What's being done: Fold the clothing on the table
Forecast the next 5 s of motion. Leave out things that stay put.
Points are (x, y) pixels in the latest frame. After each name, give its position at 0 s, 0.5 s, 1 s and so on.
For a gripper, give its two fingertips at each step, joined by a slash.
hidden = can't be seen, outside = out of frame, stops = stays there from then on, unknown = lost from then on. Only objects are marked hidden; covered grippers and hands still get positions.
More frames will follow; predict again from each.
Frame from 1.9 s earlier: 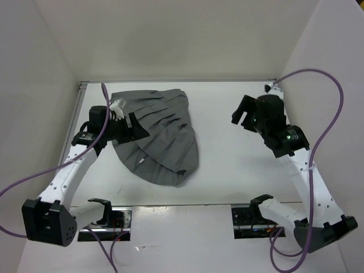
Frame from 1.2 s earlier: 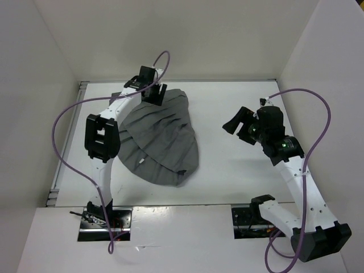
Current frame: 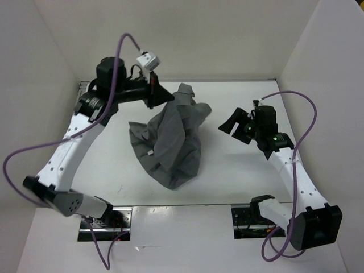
gray pleated skirt: (171, 138) (168, 153) (163, 157) (163, 157) (163, 157) (164, 158) (193, 142) (201, 141) (182, 150) (166, 157) (167, 161)
robot's left gripper: (174, 97)/(174, 97) (145, 109)/(145, 109) (136, 123)/(149, 120) (153, 103)/(162, 105) (156, 112)/(164, 116) (162, 122)/(162, 122) (211, 105)/(211, 105) (194, 111)/(194, 111) (169, 97)/(169, 97) (145, 122)/(145, 122) (144, 126)/(144, 126)
robot's right gripper: (220, 127)/(232, 134) (218, 127)/(229, 133) (215, 129)/(226, 135) (212, 130)/(223, 136) (214, 131)/(225, 137) (215, 128)/(226, 134) (232, 126)/(245, 135) (268, 118)/(278, 131) (249, 121)/(260, 133) (226, 134)/(235, 141) (211, 129)/(216, 132)

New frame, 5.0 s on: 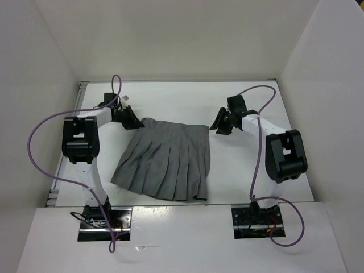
gray pleated skirt: (167, 161) (167, 161) (163, 163) (178, 146) (182, 143) (185, 141) (182, 144) (187, 82) (185, 123) (198, 164) (202, 163)
robot's left gripper: (144, 126)/(144, 126) (143, 126)/(143, 126) (143, 126)/(143, 126) (143, 114)/(143, 114) (143, 82)/(143, 82) (142, 97)/(142, 97) (141, 94)/(141, 94) (145, 66)/(145, 66) (154, 131)/(154, 131) (152, 144)/(152, 144) (163, 132)/(164, 131)
robot's right gripper: (211, 129)/(216, 132) (207, 129)/(212, 132) (196, 129)/(196, 129) (217, 107)/(217, 107) (229, 86)/(229, 86) (245, 101)/(245, 101) (241, 101)/(241, 101) (233, 68)/(233, 68) (220, 129)/(220, 129) (227, 158)/(227, 158) (237, 160)/(237, 160)

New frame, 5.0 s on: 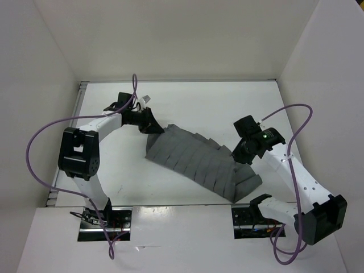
gray pleated skirt: (202, 163) (208, 167) (208, 167) (205, 166) (193, 157) (188, 154) (188, 154) (188, 154) (188, 154) (190, 155) (191, 156)
robot's left gripper: (163, 132)/(164, 131) (168, 122)/(171, 121) (172, 128)/(172, 128) (162, 142)/(162, 142) (143, 147)/(143, 147) (144, 121)/(149, 119) (156, 133)/(161, 131) (162, 137)/(166, 135) (157, 132)/(163, 131) (163, 137)/(168, 136) (168, 137)/(168, 137)
robot's right gripper: (237, 160)/(237, 160) (242, 142)/(251, 149) (234, 147)/(235, 148) (223, 157)/(223, 157) (198, 130)/(198, 130) (211, 116)/(220, 120) (225, 133)/(233, 138) (225, 133)/(233, 139) (225, 136)/(233, 141) (225, 136)/(234, 141) (226, 145)/(235, 152)

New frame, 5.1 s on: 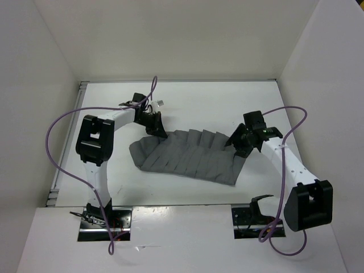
gray pleated skirt: (191, 156) (191, 156) (191, 154) (190, 152) (190, 152) (190, 152) (192, 140) (192, 134) (191, 136) (189, 136) (188, 131)
robot's left gripper: (167, 137)/(167, 137) (167, 133)/(167, 133) (163, 135)/(167, 134) (163, 138)/(169, 136) (164, 135)/(171, 134) (170, 138)/(170, 138) (168, 116)/(168, 116) (162, 118)/(162, 118) (155, 129)/(155, 129) (155, 121)/(155, 121) (156, 110)/(156, 110)
robot's right gripper: (226, 145)/(235, 153) (229, 153)/(237, 161) (231, 153)/(231, 153) (232, 146)/(232, 146) (230, 147)/(230, 147) (230, 147)/(230, 147) (232, 131)/(232, 131) (231, 125)/(231, 125) (228, 131)/(228, 131) (226, 125)/(226, 125) (224, 114)/(224, 114)

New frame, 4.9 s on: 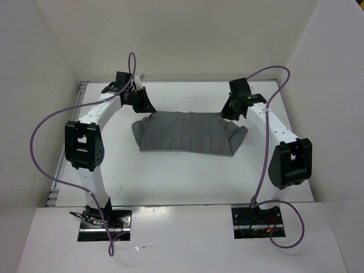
gray pleated skirt: (188, 132) (186, 129) (186, 128) (186, 128) (183, 128) (175, 127) (177, 128) (185, 132) (190, 137) (184, 135) (182, 134)
robot's left gripper: (155, 111)/(155, 111) (150, 109)/(154, 107) (143, 98)/(150, 95) (157, 112)/(159, 111) (160, 119)/(163, 118) (178, 127)/(178, 127) (178, 139)/(178, 139) (192, 147)/(192, 147) (200, 151)/(201, 151) (148, 128)/(150, 127) (156, 141)/(157, 141)
robot's right gripper: (224, 116)/(224, 116) (221, 109)/(229, 113) (225, 124)/(238, 130) (221, 135)/(234, 142) (217, 135)/(226, 141) (212, 140)/(212, 140) (214, 137)/(214, 137) (215, 130)/(215, 130) (212, 128)/(212, 128) (213, 130)/(213, 130) (195, 126)/(195, 126)

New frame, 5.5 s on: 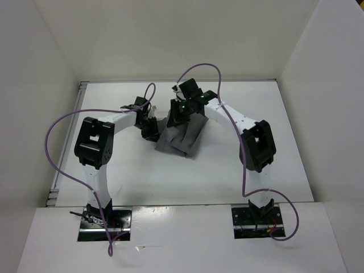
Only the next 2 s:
robot's left gripper: (160, 142)/(161, 141) (142, 117)/(145, 116) (162, 134)/(164, 134) (162, 155)/(164, 154) (155, 125)/(162, 124)
robot's right gripper: (167, 127)/(168, 127) (158, 113)/(165, 112) (179, 120)/(187, 122) (186, 129)/(193, 131) (198, 105)/(208, 109)

